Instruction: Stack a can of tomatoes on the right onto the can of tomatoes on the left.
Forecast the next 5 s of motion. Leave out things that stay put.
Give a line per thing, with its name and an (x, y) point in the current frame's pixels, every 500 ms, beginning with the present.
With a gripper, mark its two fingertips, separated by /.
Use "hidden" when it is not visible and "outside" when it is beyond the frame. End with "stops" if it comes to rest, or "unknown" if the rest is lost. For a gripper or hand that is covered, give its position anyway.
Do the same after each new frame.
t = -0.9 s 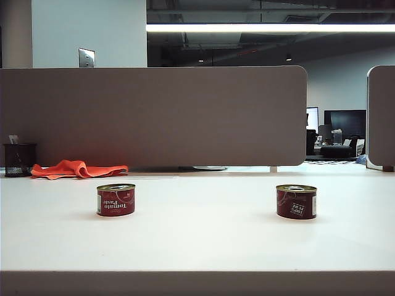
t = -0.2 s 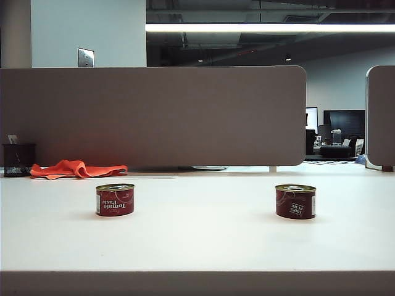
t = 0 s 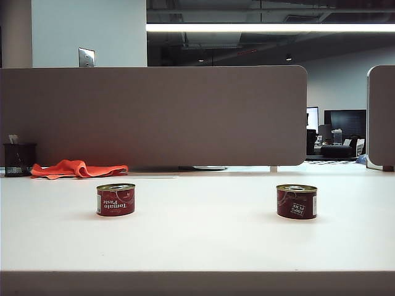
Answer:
dark red tomato paste can: (296, 202) (296, 202) (296, 202) (296, 202) (296, 202) (296, 202) (297, 202) (300, 201) (300, 201) (275, 170) (199, 114)
robot's left gripper: outside outside outside (60, 2)/(60, 2) outside outside outside outside outside outside outside
robot's right gripper: outside outside outside (314, 30)/(326, 29) (278, 125)/(329, 127) (260, 160)/(308, 159) (274, 190)/(324, 186) (274, 195)/(322, 197) (282, 198)/(316, 199) (274, 178)/(306, 179) (179, 92)/(208, 100)

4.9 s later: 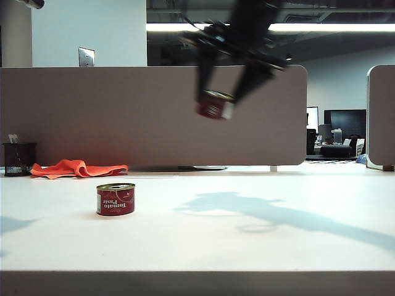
dark red tomato paste can: (215, 105) (152, 140) (121, 165) (115, 174) stops
robot's left gripper: outside (40, 4)/(40, 4) (38, 7)/(38, 7) (35, 10)/(35, 10) (35, 7)/(35, 7) outside outside (16, 90)/(16, 90) outside outside outside
robot's right gripper: (202, 98)/(230, 105) (131, 128)/(162, 132) (101, 169)/(135, 169) (92, 166)/(132, 167) (162, 2)/(177, 6) outside outside outside outside outside outside

